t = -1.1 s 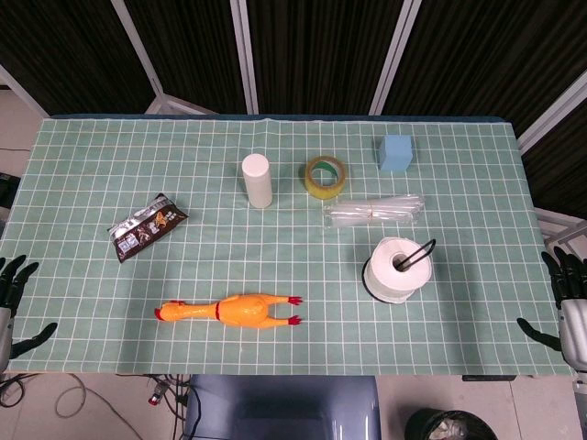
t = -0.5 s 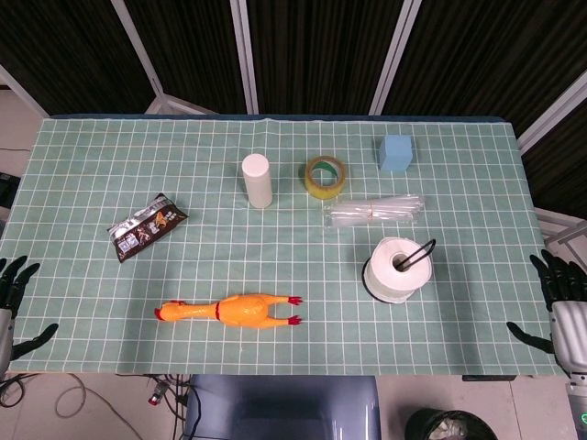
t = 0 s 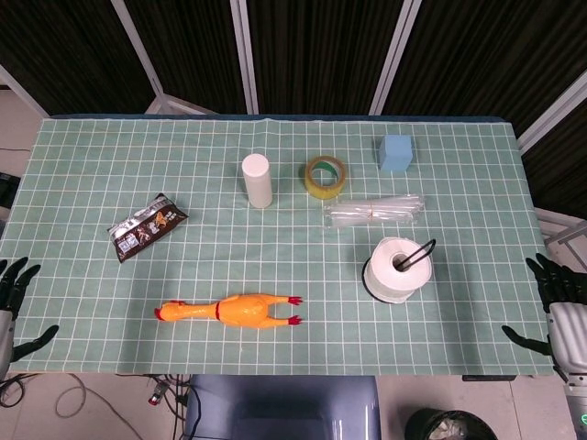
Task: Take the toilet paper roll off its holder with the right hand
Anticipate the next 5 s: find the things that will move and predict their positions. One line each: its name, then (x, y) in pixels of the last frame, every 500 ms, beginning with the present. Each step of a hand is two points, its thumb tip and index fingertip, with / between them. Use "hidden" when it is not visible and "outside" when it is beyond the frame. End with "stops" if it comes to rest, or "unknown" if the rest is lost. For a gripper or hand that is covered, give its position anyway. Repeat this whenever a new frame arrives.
white toilet paper roll: (398, 269) (398, 269) (398, 269) (398, 269) (395, 268) (392, 264) (388, 262) (389, 261) (390, 253) (405, 224) (433, 183)
black wire roll holder: (395, 272) (395, 272) (395, 272) (395, 272) (395, 272) (391, 269) (387, 265) (385, 263) (385, 260) (387, 247) (389, 237)
right robot hand: (503, 326)/(526, 259) (449, 333)/(472, 265) (410, 311)/(436, 254) (400, 298)/(431, 249) (392, 293)/(424, 246) (381, 289)/(415, 242) (374, 284)/(410, 244) (376, 281)/(410, 243) (378, 274)/(413, 236) (391, 248)/(429, 210) (415, 212)/(460, 171)

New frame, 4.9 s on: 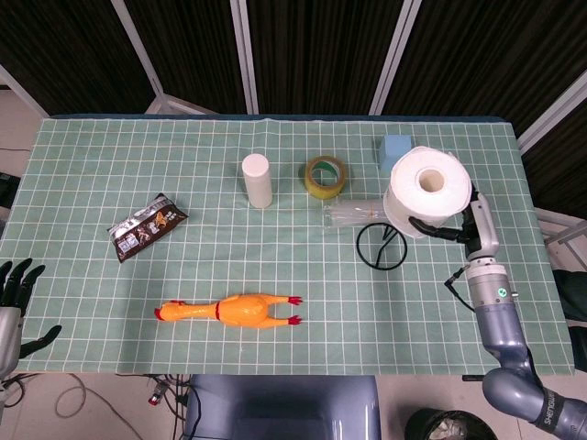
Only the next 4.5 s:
white toilet paper roll: (427, 191) (477, 165) (515, 187) (494, 246) (470, 269) (454, 280) stops
right robot hand: (409, 219)/(452, 179) (455, 195)/(506, 156) (492, 214)/(543, 179) (476, 268)/(522, 233) (454, 287)/(497, 258) (439, 297)/(479, 265) (439, 300)/(474, 250) (484, 297)/(523, 237) (495, 309)/(518, 240) (492, 327)/(500, 259)

